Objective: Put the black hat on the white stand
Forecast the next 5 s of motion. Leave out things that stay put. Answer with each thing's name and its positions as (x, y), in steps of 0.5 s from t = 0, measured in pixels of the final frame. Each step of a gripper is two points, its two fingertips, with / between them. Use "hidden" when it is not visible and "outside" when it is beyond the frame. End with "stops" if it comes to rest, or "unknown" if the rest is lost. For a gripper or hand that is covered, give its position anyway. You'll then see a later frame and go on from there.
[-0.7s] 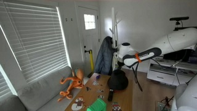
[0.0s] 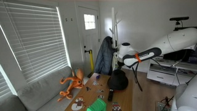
black hat: (118, 80) (118, 80) (118, 80) (119, 80) (119, 80) (118, 81) (118, 81) (118, 81) (118, 78) (117, 74) (115, 69)
gripper: (120, 68)/(118, 74) (121, 68)/(118, 73) (124, 69)/(121, 72) (125, 69)/(121, 73) (125, 69)/(122, 73) (125, 71)/(122, 74) (123, 72)/(121, 73) (122, 72)/(121, 73) (121, 68)/(121, 68) (119, 65)/(119, 65) (119, 58)/(118, 58)

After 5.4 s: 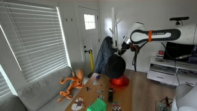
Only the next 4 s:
black hat: (115, 67) (112, 56) (110, 46) (109, 41) (110, 37) (110, 32) (111, 32) (111, 34) (111, 36)
gripper: (119, 57)/(119, 57) (118, 48)/(117, 48) (117, 39)/(117, 39) (117, 36)/(117, 36) (119, 29)/(119, 29) (119, 29)/(119, 28) (120, 32)/(119, 31) (121, 33)/(119, 31) (121, 33)/(116, 28)

